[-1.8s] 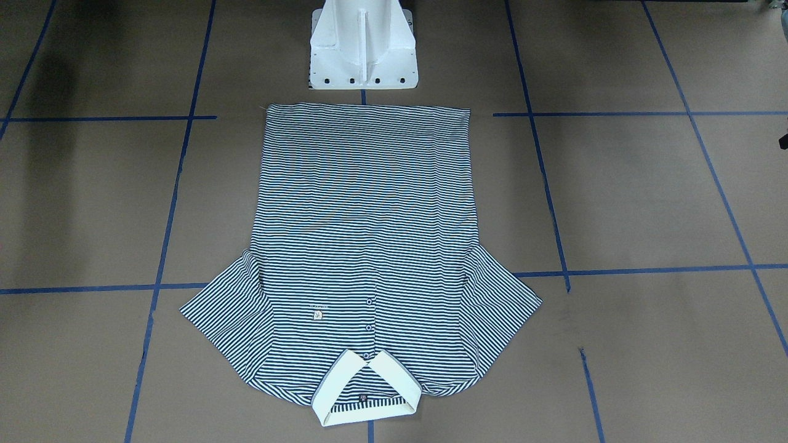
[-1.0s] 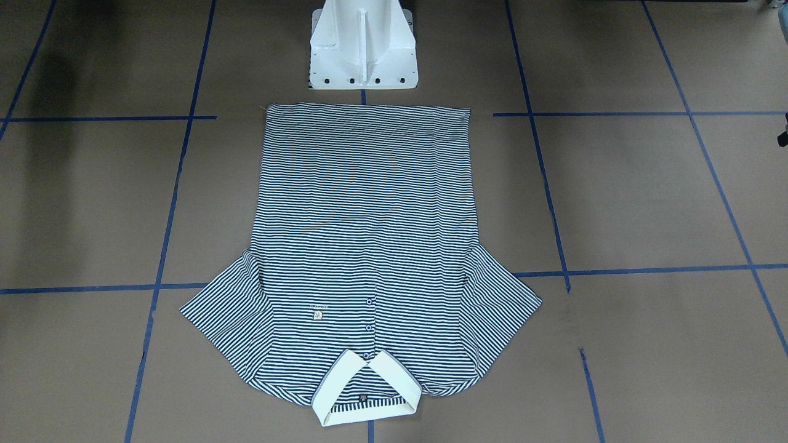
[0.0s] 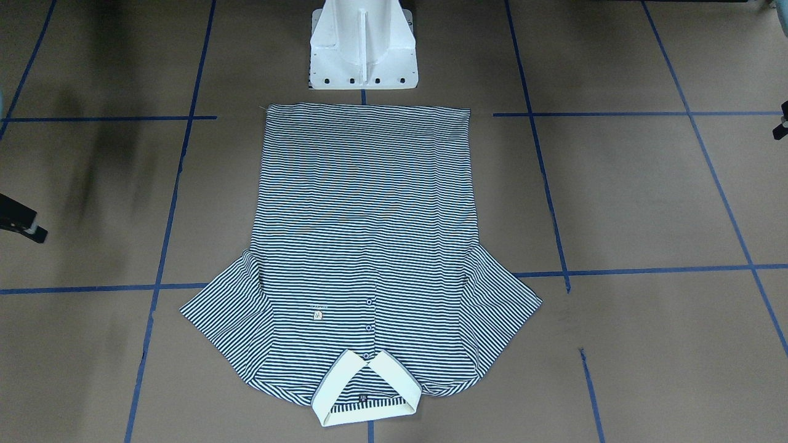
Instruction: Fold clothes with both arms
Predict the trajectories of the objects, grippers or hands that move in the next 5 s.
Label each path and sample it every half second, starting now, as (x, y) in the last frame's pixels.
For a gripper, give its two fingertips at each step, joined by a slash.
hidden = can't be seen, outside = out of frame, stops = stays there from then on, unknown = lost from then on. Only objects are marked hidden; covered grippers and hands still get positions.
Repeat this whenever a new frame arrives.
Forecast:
robot's left gripper: outside/(778, 138) outside/(776, 137) outside/(775, 135) outside/(774, 135) outside/(774, 134) outside/(774, 134) outside/(774, 134) outside/(773, 132) outside/(770, 130) outside/(766, 128) outside/(747, 136)
robot's right gripper: (41, 241)/outside (160, 281)/(120, 280) (189, 298)/(160, 296) (193, 314)/(165, 311) (194, 320)/(171, 317) (193, 319)/(177, 317) (199, 320)/(199, 320) (263, 319)/(263, 319) (296, 331)/(295, 331) (301, 342)/(296, 340) (307, 333)/(273, 326)

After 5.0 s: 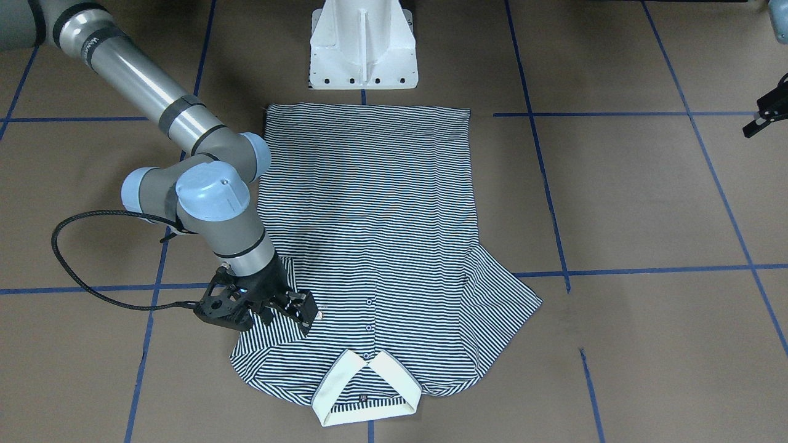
robot's left gripper: outside/(749, 135) (692, 197)/(652, 179) (590, 258)/(547, 253) (562, 287)/(521, 286) (549, 296)/(512, 295) (542, 298)/(517, 298) (526, 300)/(526, 300) (491, 292)/(490, 292) (457, 312)/(456, 312) (452, 298)/(433, 298) (460, 228)/(424, 224)
robot's right gripper: (308, 335)/(275, 328) (258, 285)/(219, 280) (234, 263)/(196, 259) (230, 262)/(192, 258) (230, 262)/(192, 258) (228, 260)/(191, 256) (226, 260)/(189, 256) (226, 260)/(188, 256) (223, 261)/(186, 256) (224, 261)/(187, 256) (258, 227)/(224, 221)

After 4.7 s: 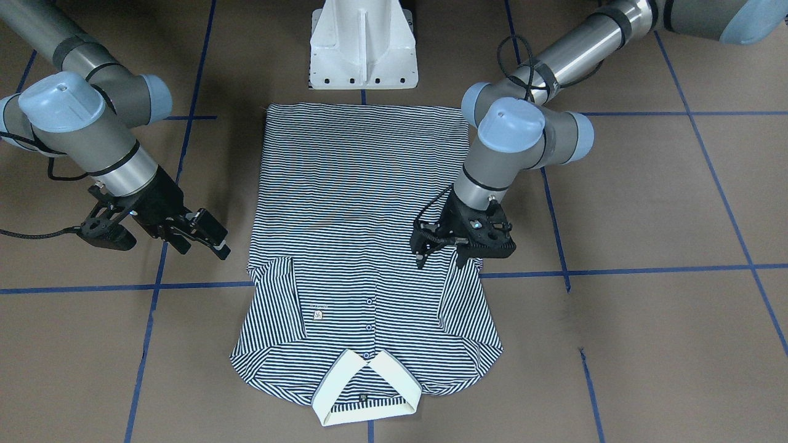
robot's left gripper: (454, 270)/(420, 269) (470, 202)/(435, 196) (478, 189)/(443, 182) (479, 191)/(444, 184) (479, 193)/(444, 187) (479, 196)/(444, 190) (478, 190)/(444, 186) (467, 139)/(434, 140) (467, 117)/(437, 121) (478, 116)/(452, 121) (479, 116)/(457, 121)
robot's right gripper: (228, 258)/(190, 253) (289, 188)/(256, 183) (301, 137)/(271, 130) (290, 126)/(266, 118) (285, 121)/(267, 114) (276, 115)/(276, 115) (277, 102)/(277, 102) stops

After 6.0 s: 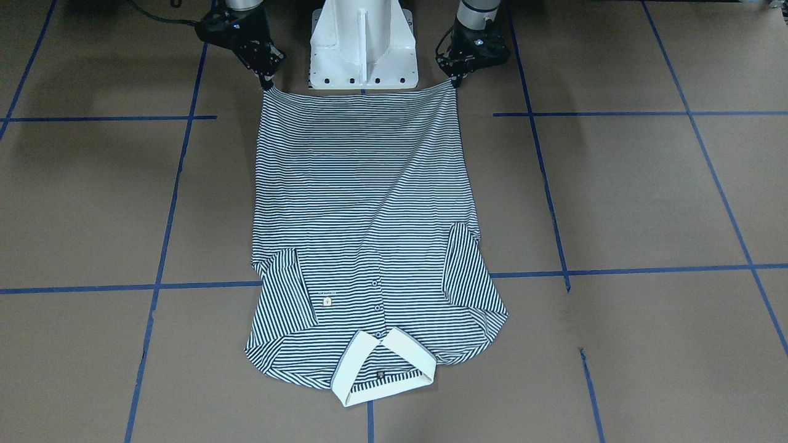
striped polo shirt: (367, 244) (370, 237) (374, 254) (379, 270) (378, 276) stops
robot's left gripper: (455, 88)/(454, 88) (454, 71)/(453, 72) (468, 162)/(467, 162) (499, 247)/(499, 247) (512, 290)/(511, 290) (513, 297)/(510, 298) (529, 267)/(508, 272) (539, 245)/(516, 249) (534, 239)/(511, 244) stops
robot's right gripper: (268, 92)/(268, 92) (255, 86)/(255, 86) (263, 167)/(262, 167) (261, 275)/(261, 275) (254, 332)/(253, 332) (259, 342)/(254, 340) (273, 295)/(246, 283) (270, 222)/(245, 210) (274, 213)/(252, 202) (268, 223)/(248, 212) (259, 222)/(255, 219)

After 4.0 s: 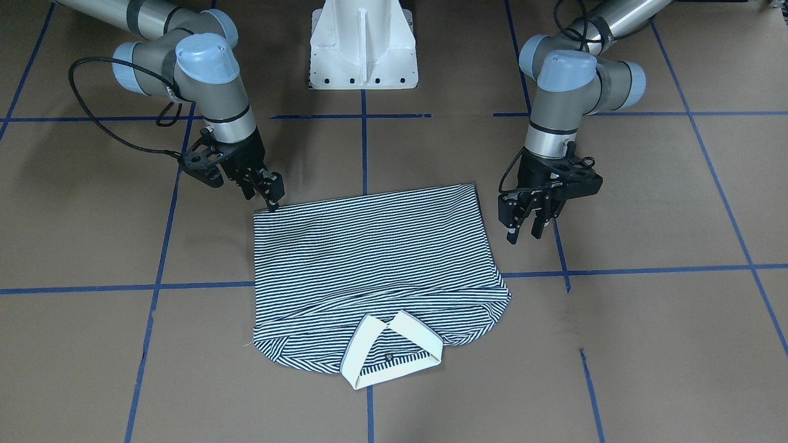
striped polo shirt: (378, 277) (378, 277) (378, 277) (364, 259) (335, 217) (307, 162) stops
robot's left gripper: (534, 239)/(511, 244) (535, 238)/(512, 243) (539, 238)/(516, 243) (542, 237)/(519, 242) (538, 236)/(515, 241) (508, 214)/(487, 217) (464, 165)/(443, 165) (441, 138)/(420, 141) (437, 134)/(417, 138) (434, 138)/(420, 141) (431, 141)/(425, 142)
robot's right gripper: (274, 214)/(252, 202) (268, 223)/(248, 213) (259, 222)/(255, 220) (253, 199)/(253, 199) (253, 94)/(253, 94) (251, 41)/(246, 40) (273, 54)/(239, 42) (276, 103)/(238, 87) (275, 124)/(238, 108) (272, 132)/(236, 115) (270, 137)/(234, 119)

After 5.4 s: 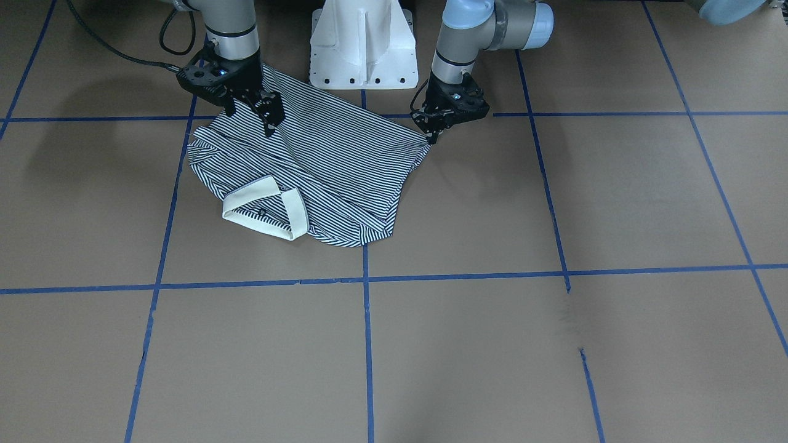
striped polo shirt: (307, 162) (307, 162) (307, 162) (307, 162) (308, 162) (309, 162) (324, 171) (350, 192) (364, 215) (377, 238) (379, 241)
robot's left gripper: (430, 144)/(430, 144) (433, 146)/(433, 146) (437, 143)/(425, 146) (437, 141)/(417, 145) (435, 144)/(419, 147) (428, 145)/(427, 146) (449, 165)/(448, 165) (460, 257)/(459, 258) (472, 336)/(469, 337) (501, 288)/(484, 290) (493, 239)/(477, 240)
robot's right gripper: (270, 137)/(234, 119) (270, 137)/(234, 119) (270, 138)/(234, 119) (269, 138)/(233, 120) (269, 138)/(233, 120) (269, 138)/(233, 120) (271, 137)/(234, 119) (280, 136)/(245, 120) (287, 137)/(254, 121) (309, 153)/(275, 139) (340, 154)/(300, 148)

